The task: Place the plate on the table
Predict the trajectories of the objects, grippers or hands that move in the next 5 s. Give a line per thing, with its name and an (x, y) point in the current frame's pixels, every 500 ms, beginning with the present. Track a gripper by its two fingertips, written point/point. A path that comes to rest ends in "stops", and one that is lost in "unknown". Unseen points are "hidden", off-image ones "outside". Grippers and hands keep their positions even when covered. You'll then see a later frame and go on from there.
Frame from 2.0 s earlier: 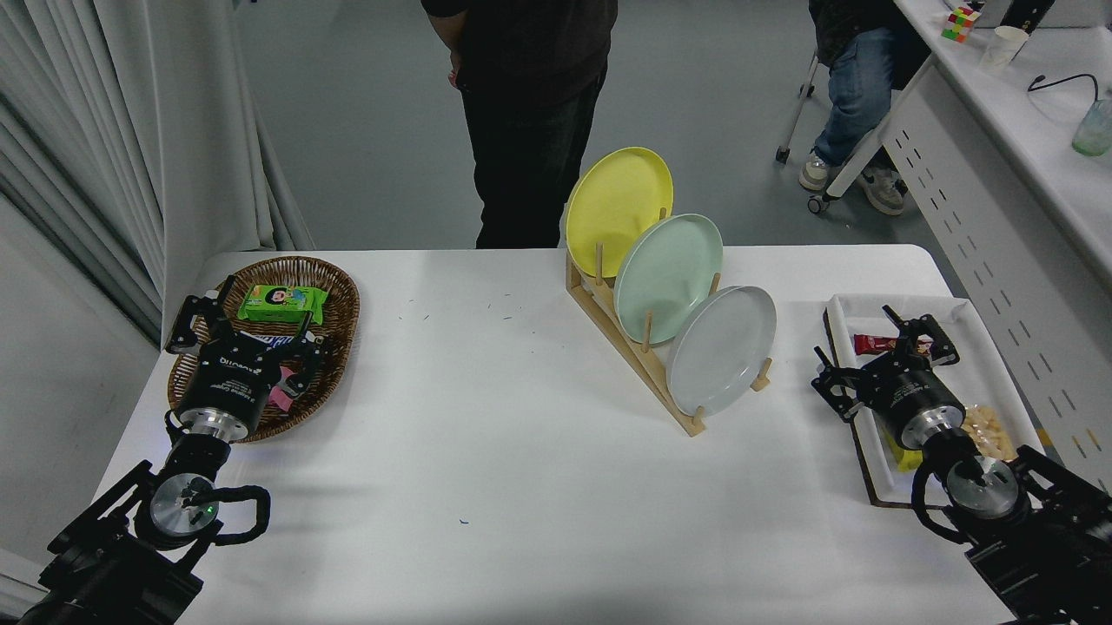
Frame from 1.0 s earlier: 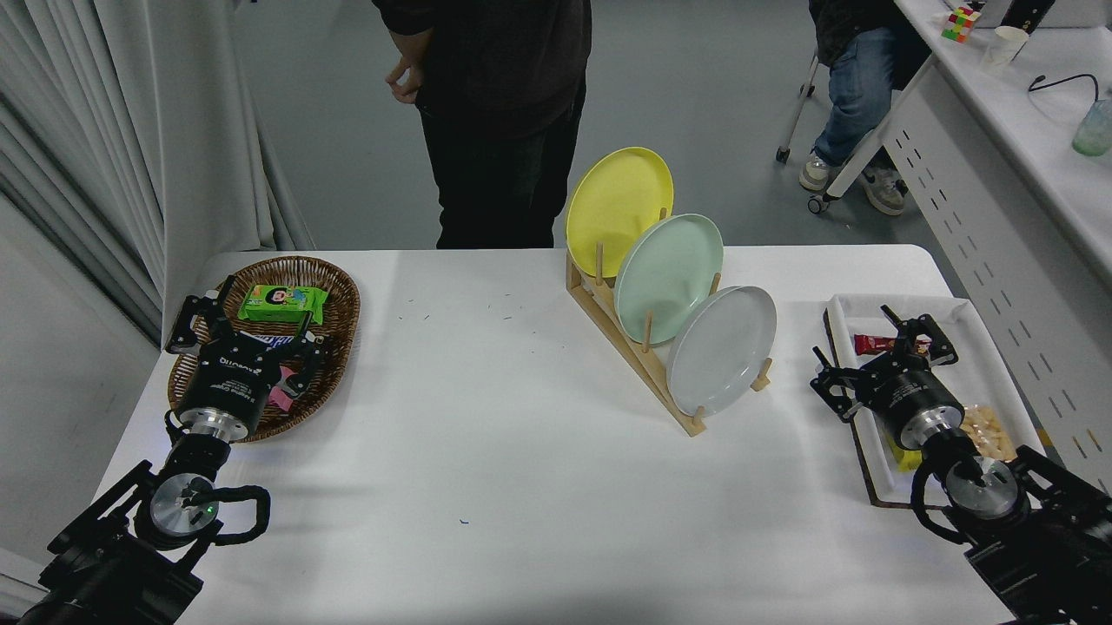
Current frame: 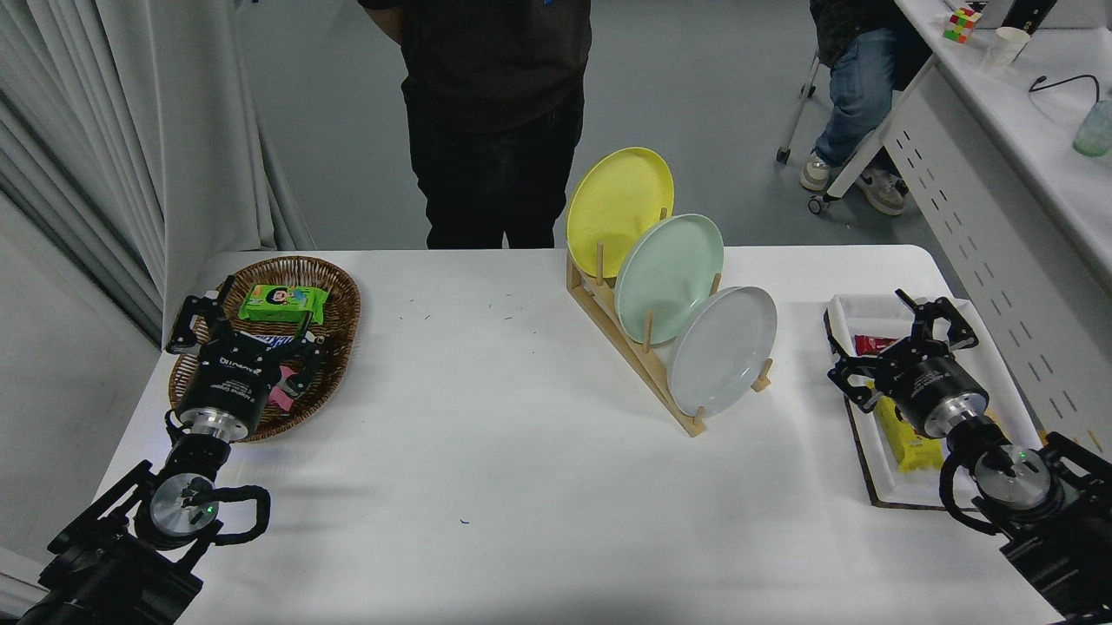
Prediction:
robot's right gripper: (900, 288)/(837, 330) (893, 278)/(831, 324) (897, 271)/(837, 323) (874, 247)/(831, 315) (851, 233)/(828, 306) (813, 245)/(809, 320) (775, 255)/(776, 330) (749, 230)/(753, 307) (750, 236)/(762, 310) (723, 242)/(741, 314) (696, 251)/(720, 319)

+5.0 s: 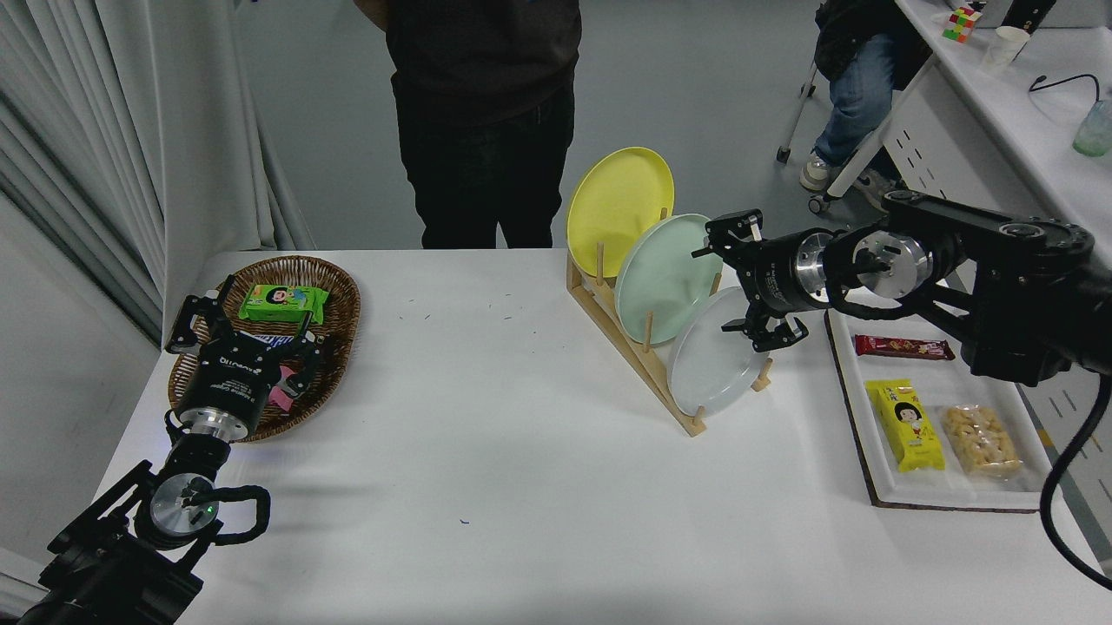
robot's right gripper: (695, 251)/(720, 319) (693, 260)/(719, 323) (708, 258)/(729, 311) (706, 265)/(722, 310) (704, 267)/(715, 311) (710, 276)/(718, 313) (717, 276)/(724, 313) (707, 279)/(715, 313) stops

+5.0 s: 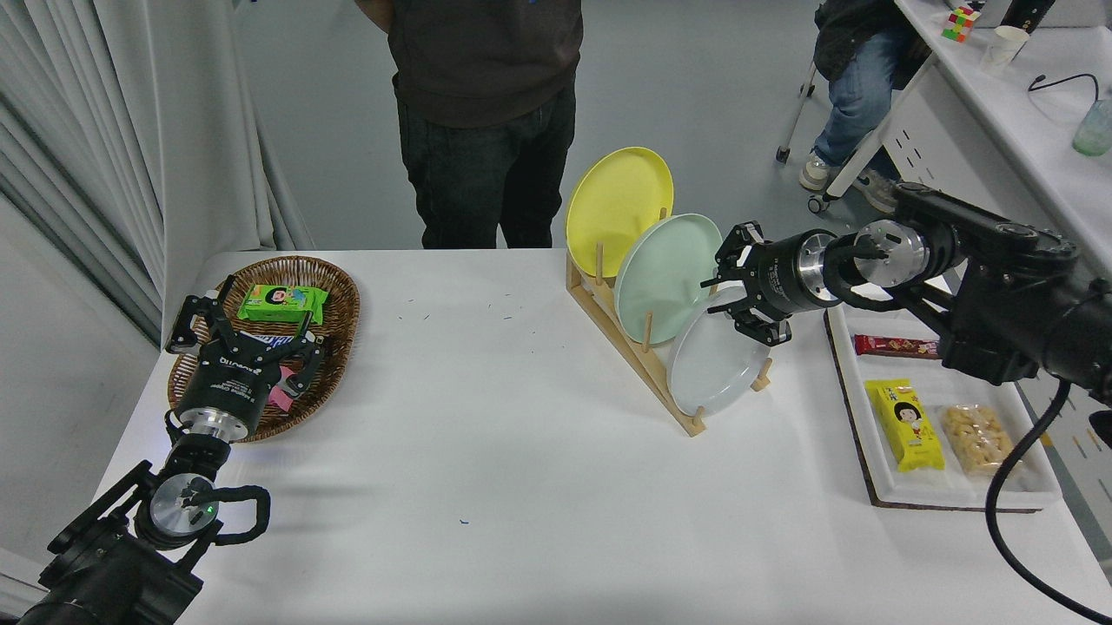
grey plate: (721, 351) (721, 351) (721, 351) (721, 351) (720, 351) (714, 354) (716, 354) (718, 352) (718, 351) (716, 330) (704, 268)
robot's right gripper: (704, 282)/(709, 301) (705, 285)/(709, 299) (707, 286)/(710, 298) (705, 287)/(708, 297) (710, 284)/(712, 291) (709, 288)/(710, 291) (709, 288)/(709, 288) (709, 282)/(709, 282) (709, 280)/(709, 280) (701, 257)/(701, 257) (700, 181)/(700, 181)

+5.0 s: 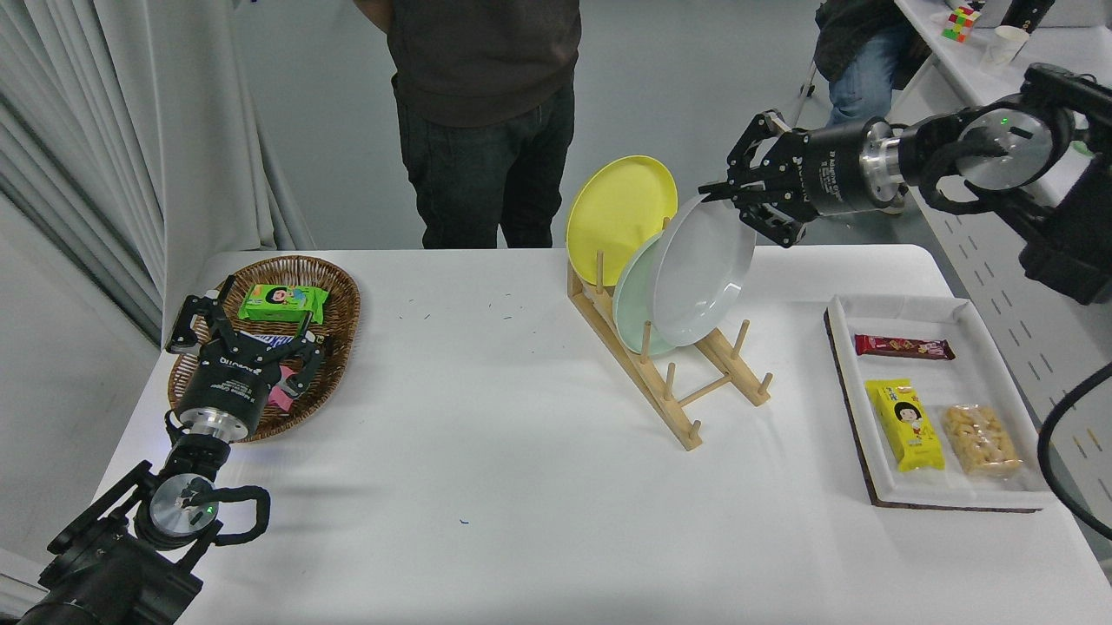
grey plate: (704, 269) (699, 199) (693, 137) (654, 148) (572, 216) (496, 293) (469, 360) (524, 405) (543, 450) (567, 489) (583, 494)
robot's right gripper: (700, 183)/(700, 183) (709, 110)/(709, 110) (715, 28)/(715, 28) (684, 27)/(684, 27) (567, 125)/(567, 125) (488, 200)/(488, 200) (445, 276)/(445, 276) (506, 308)/(506, 308) (534, 364)/(534, 364) (563, 411)/(563, 411) (584, 410)/(584, 410)

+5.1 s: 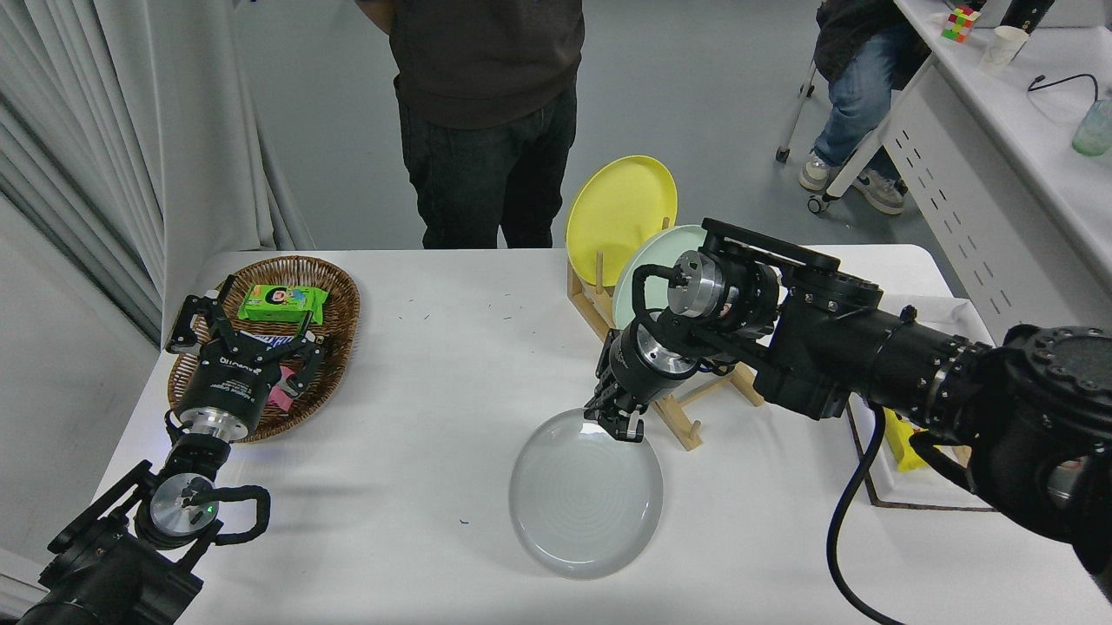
grey plate: (586, 493) (584, 493) (577, 491) (582, 495) (588, 496) (592, 496) (599, 503) (607, 519) stops
robot's right gripper: (588, 410)/(588, 410) (589, 412)/(589, 412) (587, 411)/(587, 411) (595, 415)/(595, 415) (598, 418)/(598, 418) (603, 415)/(603, 417) (604, 409)/(603, 420) (601, 400)/(600, 423) (581, 365)/(582, 435) (532, 306)/(533, 381) (421, 199)/(439, 299)

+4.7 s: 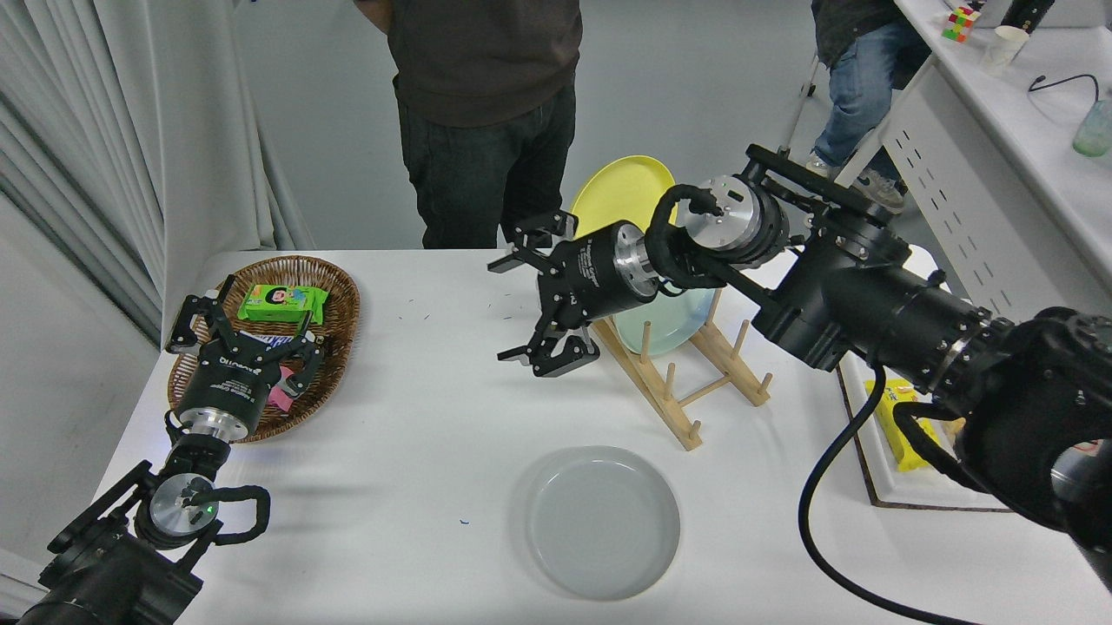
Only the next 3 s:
robot's right gripper: (496, 273)/(501, 354) (395, 128)/(411, 245) outside/(555, 17) outside/(765, 73) (863, 127)/(811, 197) (872, 213)/(810, 266) (923, 274)/(851, 314)

